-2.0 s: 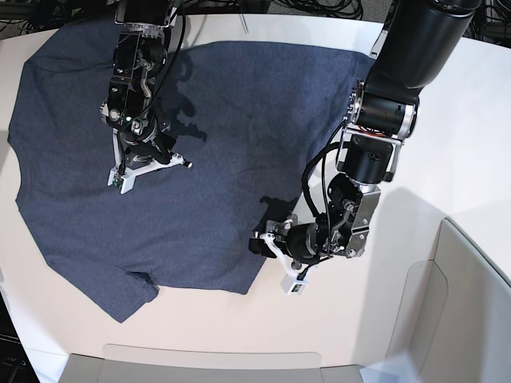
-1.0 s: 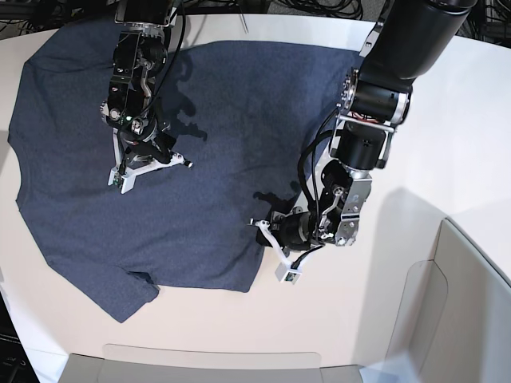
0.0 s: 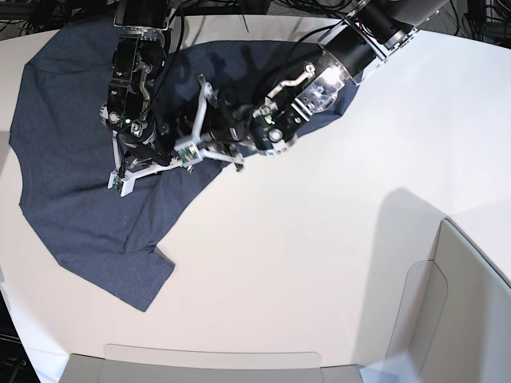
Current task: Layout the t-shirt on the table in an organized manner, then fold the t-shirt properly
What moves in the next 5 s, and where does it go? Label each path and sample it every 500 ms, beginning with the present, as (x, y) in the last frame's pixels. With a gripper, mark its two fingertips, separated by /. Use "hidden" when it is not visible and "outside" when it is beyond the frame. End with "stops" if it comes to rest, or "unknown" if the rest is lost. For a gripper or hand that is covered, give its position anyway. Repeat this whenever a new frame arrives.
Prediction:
dark blue t-shirt: (137, 132) (145, 137) (146, 139) (147, 140) (148, 140) (147, 140) (141, 137) (132, 131) stops
robot's left gripper: (191, 136)/(183, 122) (221, 164)/(211, 150) (269, 196)/(255, 188) (254, 211)/(241, 209) (247, 225)/(235, 228) (238, 224)/(227, 227) (194, 220)/(193, 219) (113, 157)/(112, 156) (130, 183)/(117, 166) (170, 206)/(158, 194) (203, 180)/(191, 169)
robot's right gripper: (166, 155)/(166, 155) (132, 175)/(132, 175) (134, 150)/(134, 150) (127, 144)/(127, 143) (127, 144)/(127, 144) (128, 144)/(127, 144) (128, 144)/(128, 144) (129, 144)/(129, 144) (127, 144)/(127, 144) (111, 144)/(110, 144) (91, 140)/(91, 140)

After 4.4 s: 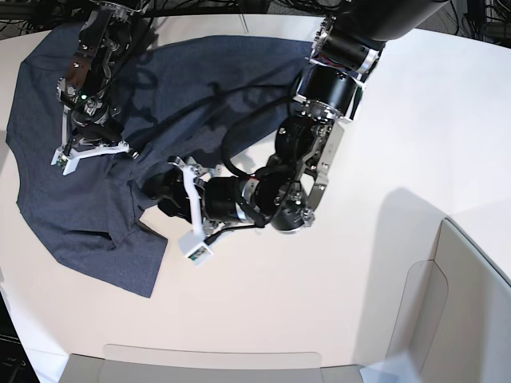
dark blue t-shirt: (129, 128) (130, 129) (131, 129) (132, 129) (132, 129) (132, 129) (132, 129) (143, 136) (166, 148) (181, 153) (183, 153)
robot's left gripper: (158, 205)/(145, 192) (201, 187)/(189, 176) (185, 204)/(172, 194) (153, 182)/(142, 171) (158, 195)/(146, 184) (157, 185)/(145, 174) (165, 187)/(153, 177) (170, 198)/(170, 197) (267, 277)/(266, 277) (350, 281)/(333, 288) (342, 278)/(323, 281)
robot's right gripper: (111, 144)/(111, 144) (102, 143)/(102, 143) (47, 115)/(47, 115) (58, 98)/(58, 98) (66, 99)/(65, 99) (66, 99)/(66, 99) (66, 97)/(66, 97) (66, 97)/(66, 97) (66, 97)/(66, 97) (66, 97)/(66, 97) (45, 154)/(45, 154)

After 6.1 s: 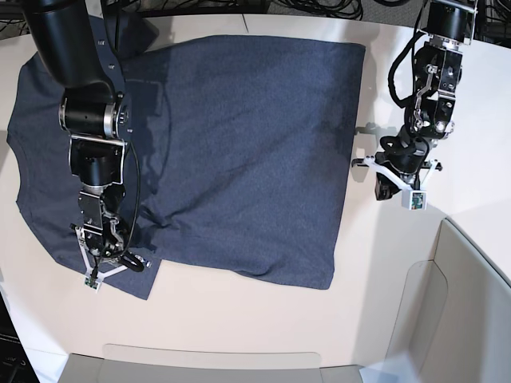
robot's left gripper: (373, 200)/(372, 200) (369, 177)/(368, 177) (359, 173)/(358, 173) (375, 169)/(374, 169) (376, 156)/(374, 156) (377, 142)/(376, 142) (387, 129)/(386, 129) (381, 124)/(380, 124) (380, 116)/(379, 116) (376, 161)/(375, 161) (349, 125)/(343, 119)
robot's right gripper: (118, 247)/(118, 247) (107, 253)/(103, 251) (88, 284)/(83, 282) (142, 264)/(137, 261) (101, 265)/(96, 261) (107, 260)/(102, 257) (105, 252)/(100, 250) (102, 253)/(97, 251) (67, 295)/(62, 292) (59, 254)/(55, 250) (47, 144)/(42, 140)

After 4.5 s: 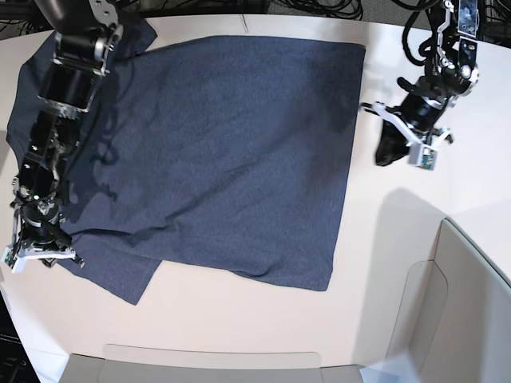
robot's left gripper: (376, 161)/(375, 161) (349, 125)/(343, 119) (378, 122)/(366, 114) (377, 107)/(365, 99) (377, 108)/(365, 99) (377, 108)/(365, 100) (405, 115)/(391, 110) (393, 78)/(377, 74) (389, 68)/(375, 66) (360, 62)/(347, 59) (357, 56)/(352, 55)
robot's right gripper: (59, 254)/(55, 250) (47, 144)/(42, 140) (10, 78)/(5, 73) (31, 30)/(30, 19) (34, 52)/(32, 41) (47, 66)/(45, 56) (53, 64)/(51, 58) (69, 75)/(69, 74) stops

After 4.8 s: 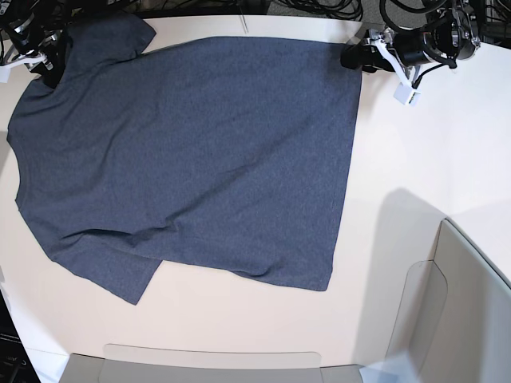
dark blue t-shirt: (183, 153) (183, 153) (183, 154) (178, 167) (174, 180) (176, 188) (176, 188) (176, 188) (176, 189) (177, 192) (178, 195)
robot's left gripper: (360, 59)/(346, 56) (355, 55)/(355, 55) (357, 77)/(356, 77) (360, 125)/(360, 125) (373, 159)/(372, 159) (381, 154)/(380, 154) (387, 153)/(372, 149) (387, 148)/(372, 145) (387, 143)/(372, 139) stops
robot's right gripper: (68, 74)/(68, 74) (70, 68)/(69, 68) (68, 56)/(68, 56) (65, 92)/(64, 92) (44, 127)/(44, 127) (56, 131)/(56, 130) (55, 129)/(51, 118) (65, 101)/(63, 91) (89, 83)/(86, 72) (114, 91)/(114, 91) (128, 165)/(128, 165)

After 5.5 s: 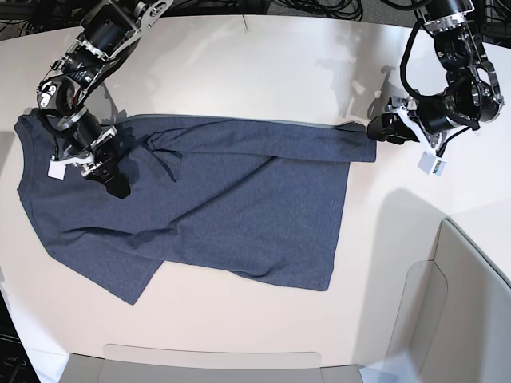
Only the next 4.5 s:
robot's left gripper: (386, 138)/(371, 134) (385, 133)/(370, 129) (385, 133)/(370, 129) (384, 128)/(369, 124) (384, 128)/(369, 124) (370, 167)/(370, 167) (344, 144)/(343, 143) (344, 143)/(343, 141) (355, 153)/(354, 152) (344, 162)/(342, 161)
robot's right gripper: (131, 189)/(131, 178) (133, 202)/(134, 187) (167, 197)/(168, 183) (103, 172)/(101, 161) (88, 140)/(82, 131) (58, 164)/(56, 154) (71, 153)/(71, 153) (60, 120)/(59, 120) (49, 116)/(49, 116) (47, 137)/(46, 137)

